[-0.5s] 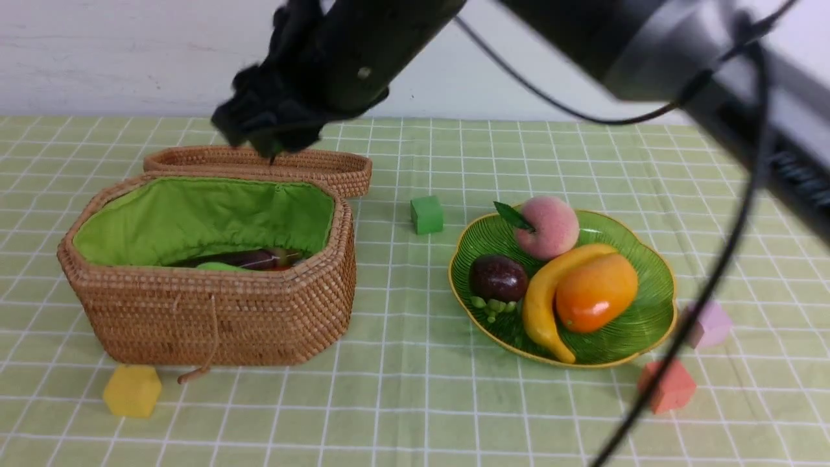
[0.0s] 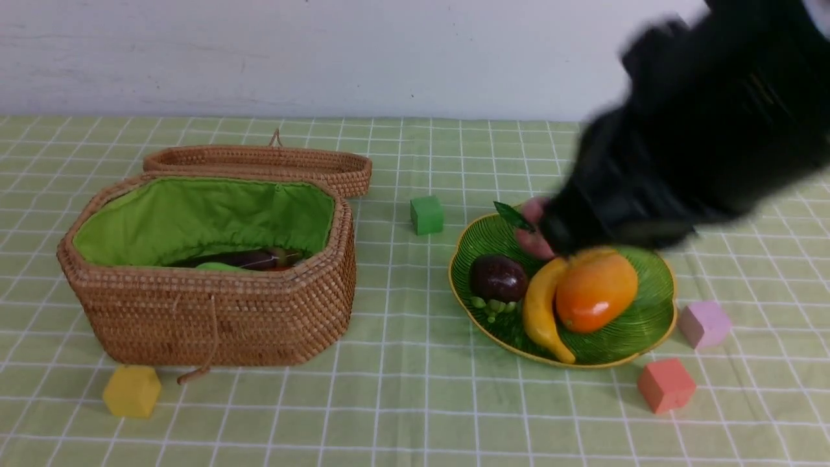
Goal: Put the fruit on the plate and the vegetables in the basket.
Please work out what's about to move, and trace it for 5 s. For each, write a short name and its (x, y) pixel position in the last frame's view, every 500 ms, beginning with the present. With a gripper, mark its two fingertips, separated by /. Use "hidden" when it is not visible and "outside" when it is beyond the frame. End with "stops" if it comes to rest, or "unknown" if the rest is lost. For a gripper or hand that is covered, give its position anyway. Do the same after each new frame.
robot's left gripper: outside outside outside outside outside outside outside (9, 419)/(9, 419) outside stops
robot's right gripper: (537, 228)/(539, 227) (717, 464)/(720, 462) (774, 449)/(777, 447) outside outside outside stops

